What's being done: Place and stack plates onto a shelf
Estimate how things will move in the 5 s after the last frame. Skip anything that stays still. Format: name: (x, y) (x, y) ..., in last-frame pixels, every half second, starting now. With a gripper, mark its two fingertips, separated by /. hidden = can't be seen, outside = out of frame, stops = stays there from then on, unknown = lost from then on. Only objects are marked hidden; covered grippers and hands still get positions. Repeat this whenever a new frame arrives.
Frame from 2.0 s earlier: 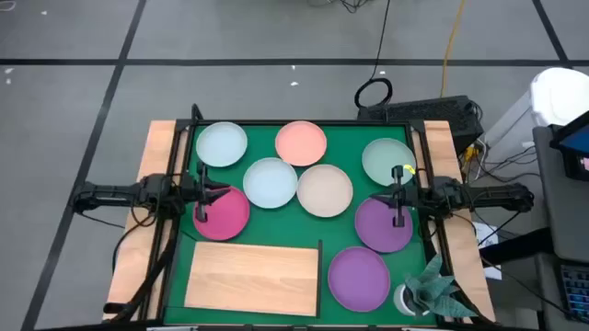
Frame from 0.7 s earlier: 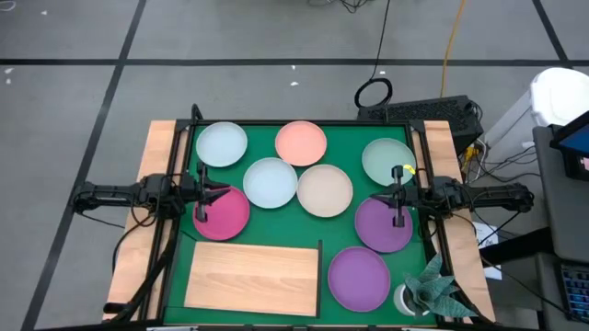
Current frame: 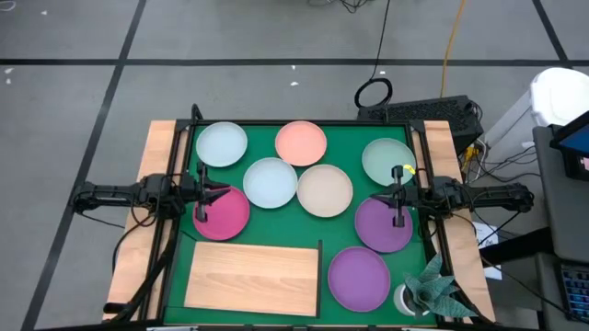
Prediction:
robot's left gripper: (230, 187)/(230, 191) (230, 187)/(230, 191) (230, 187)/(230, 191) (230, 187)/(230, 191) (230, 187)/(230, 191) (230, 187)/(230, 191) (228, 185)/(228, 188) (226, 183)/(226, 184) (229, 178)/(229, 178) (248, 190)/(248, 190) (259, 208)/(259, 208)
robot's right gripper: (368, 198)/(368, 198) (368, 198)/(368, 198) (369, 196)/(369, 196) (372, 186)/(372, 186) (373, 173)/(373, 173) (368, 159)/(368, 159) (348, 169)/(348, 169) (335, 184)/(335, 184) (338, 194)/(338, 194) (337, 207)/(337, 204) (336, 220)/(336, 213)

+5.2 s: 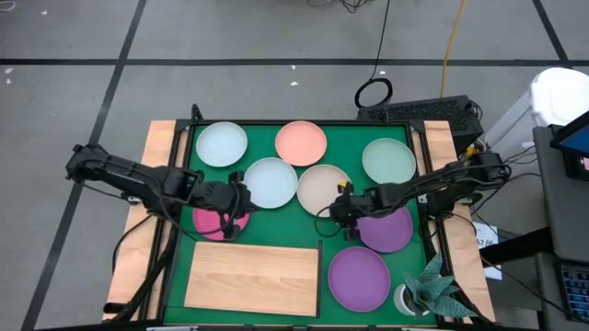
beige plate: (325, 190) (325, 189) (329, 188) (314, 191) (300, 193) (293, 196) (293, 199) (293, 202) (290, 206) (284, 211) (272, 226)
robot's left gripper: (260, 210)/(260, 210) (261, 210)/(261, 210) (261, 212)/(261, 212) (261, 212)/(261, 212) (259, 226)/(259, 227) (273, 216)/(270, 229) (270, 211)/(267, 222) (269, 213)/(267, 218) (271, 220)/(269, 222) (267, 227)/(267, 228) (251, 247)/(250, 248)
robot's right gripper: (333, 218)/(332, 211) (332, 215)/(332, 212) (334, 214)/(334, 214) (322, 214)/(321, 214) (313, 218)/(313, 218) (313, 221)/(313, 221) (315, 224)/(315, 224) (315, 225)/(315, 225) (315, 225)/(314, 225) (307, 225)/(305, 222) (305, 237)/(298, 226)

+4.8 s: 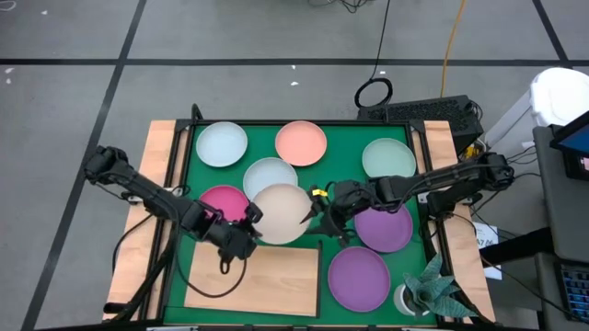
beige plate: (281, 213) (259, 245) (241, 268) (234, 273) (233, 272) (232, 276) (236, 275) (231, 275) (228, 272) (225, 270) (222, 270)
robot's left gripper: (260, 237)/(259, 237) (232, 272)/(231, 273) (211, 292)/(210, 293) (209, 294)/(208, 294) (211, 290)/(206, 296) (236, 266)/(233, 275) (269, 254)/(268, 264) (280, 270)/(278, 279) (271, 268)/(270, 277) (261, 269)/(261, 278) (261, 263)/(261, 272)
robot's right gripper: (304, 234)/(299, 224) (307, 234)/(300, 223) (311, 231)/(305, 219) (311, 231)/(305, 219) (313, 233)/(307, 221) (308, 224)/(305, 211) (304, 216)/(303, 204) (308, 208)/(308, 196) stops

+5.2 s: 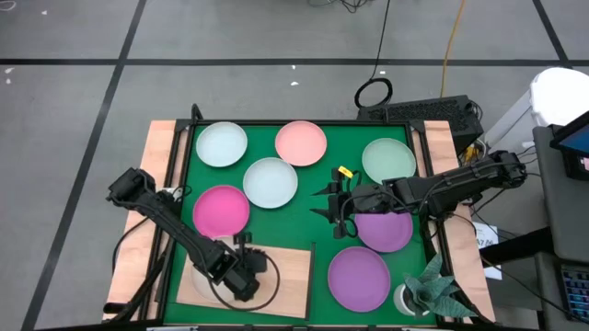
green plate: (388, 162) (388, 162) (388, 162) (388, 162) (388, 162) (387, 160) (363, 160) (320, 176) (293, 206) (266, 236) (266, 250)
robot's left gripper: (257, 260)/(257, 269) (252, 260)/(253, 269) (254, 245)/(254, 255) (254, 243)/(254, 252) (254, 243)/(254, 252) (254, 243)/(254, 252) (254, 242)/(254, 251) (247, 215)/(248, 225) (238, 205)/(241, 214) (235, 208)/(237, 217) (234, 208)/(237, 218)
robot's right gripper: (309, 208)/(309, 195) (315, 208)/(315, 196) (339, 190)/(342, 180) (358, 177)/(366, 170) (364, 178)/(374, 170) (368, 177)/(372, 173) (352, 179)/(352, 178) (315, 201)/(315, 201) (279, 240)/(279, 240) (279, 269)/(279, 269) (280, 275)/(279, 275)

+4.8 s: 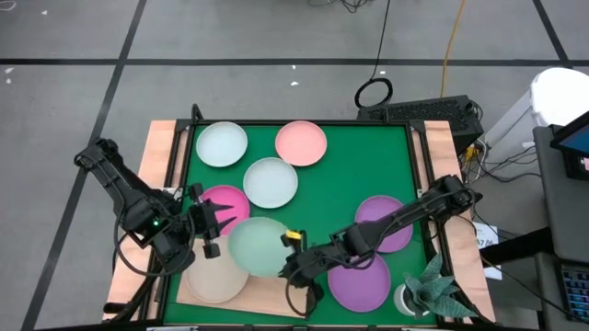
green plate: (261, 247) (273, 254) (277, 264) (281, 276) stops
robot's left gripper: (234, 208)/(237, 218) (234, 208)/(237, 218) (235, 208)/(237, 217) (235, 208)/(237, 217) (235, 208)/(237, 217) (236, 205)/(239, 214) (242, 199)/(245, 206) (245, 206)/(250, 212) (244, 208)/(249, 213) stops
robot's right gripper: (278, 273)/(278, 273) (286, 282)/(285, 282) (289, 291)/(288, 289) (290, 294)/(288, 289) (286, 284)/(285, 280) (296, 278)/(295, 273) (320, 262)/(319, 257) (333, 249)/(332, 244) stops

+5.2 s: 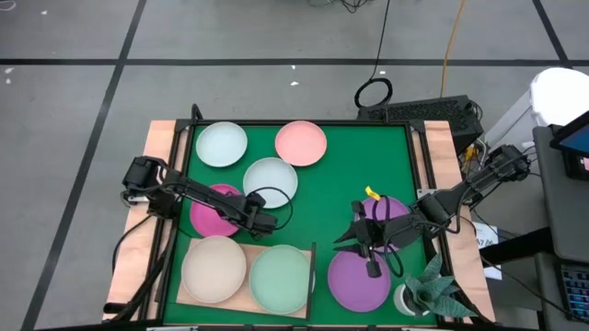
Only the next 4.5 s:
magenta plate: (218, 211) (224, 202) (227, 195) (229, 204) (224, 222) (218, 239) (214, 253) (212, 263) (212, 270) (214, 273)
light blue plate: (271, 183) (278, 186) (284, 188) stops
robot's left gripper: (243, 213)/(248, 218) (244, 213)/(246, 215) (235, 216)/(235, 216) (238, 235)/(238, 235) (229, 258)/(229, 258) (221, 271)/(221, 271) (216, 286)/(216, 287) (212, 297)/(212, 298) (210, 304)/(210, 305) (215, 308)/(215, 310)

